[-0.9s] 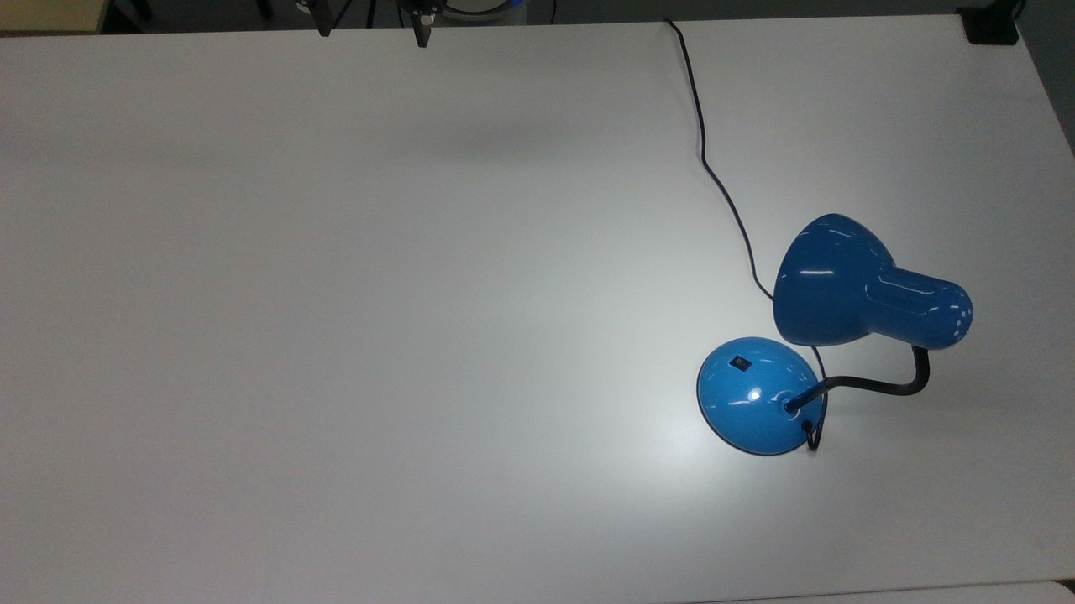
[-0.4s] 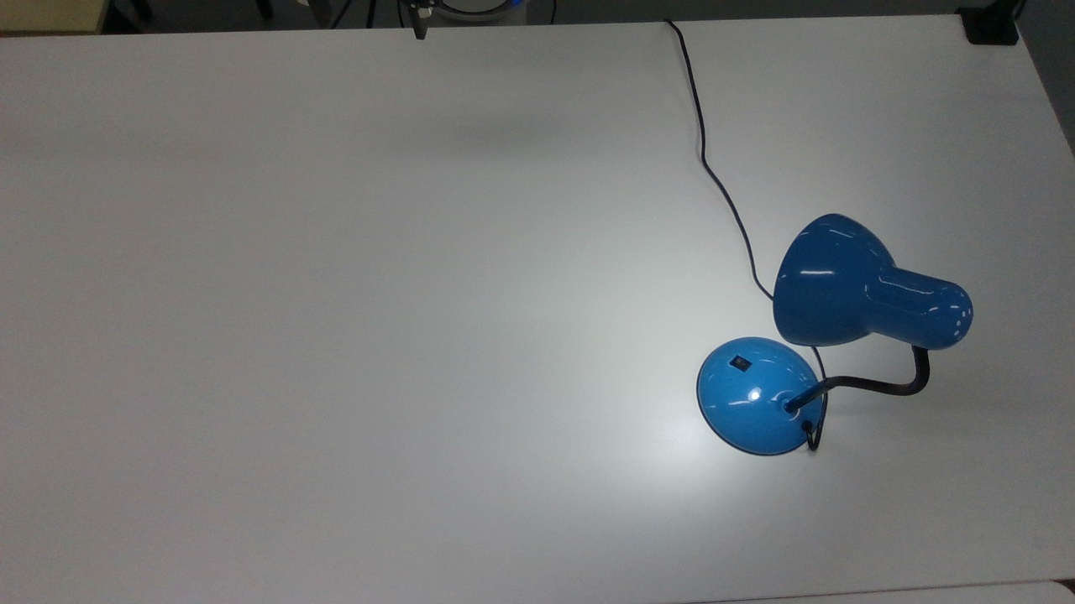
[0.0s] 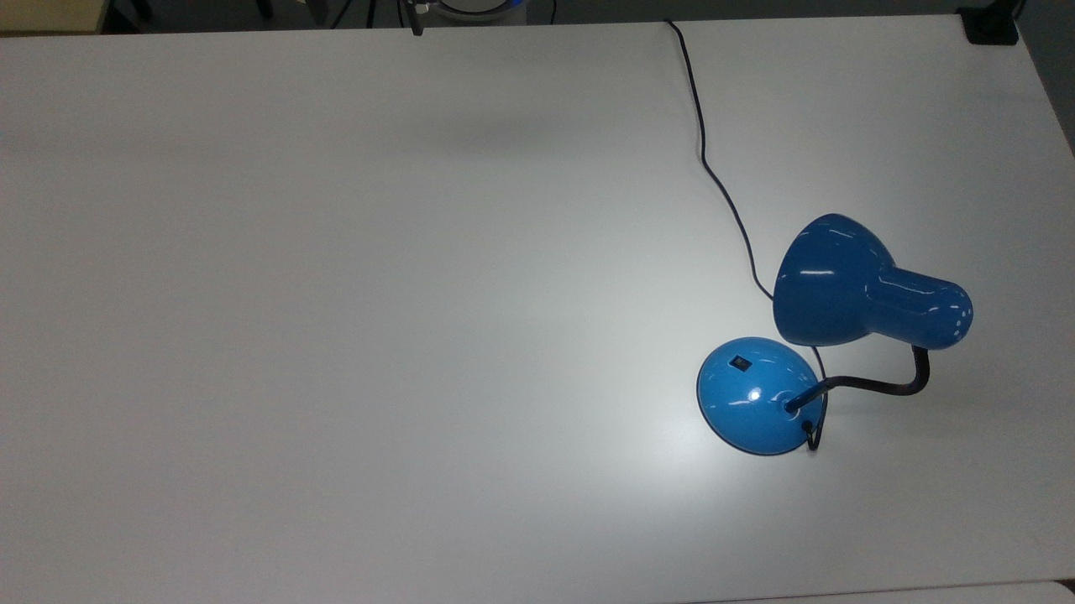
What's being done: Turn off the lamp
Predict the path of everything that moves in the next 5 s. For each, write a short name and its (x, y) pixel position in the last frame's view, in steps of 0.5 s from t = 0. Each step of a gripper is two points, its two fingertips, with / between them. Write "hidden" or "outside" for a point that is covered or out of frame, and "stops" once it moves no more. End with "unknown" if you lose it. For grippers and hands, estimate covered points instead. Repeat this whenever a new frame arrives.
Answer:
gripper: (331, 19)/(418, 29) (341, 26)/(413, 28) (403, 55)/(406, 55) (490, 101)/(491, 100) (565, 179)/(565, 179) (623, 246)/(624, 245) (682, 310)/(683, 309) (715, 334)/(715, 334) (740, 352)/(740, 351) (735, 358)/(736, 358) (734, 359)/(735, 358)

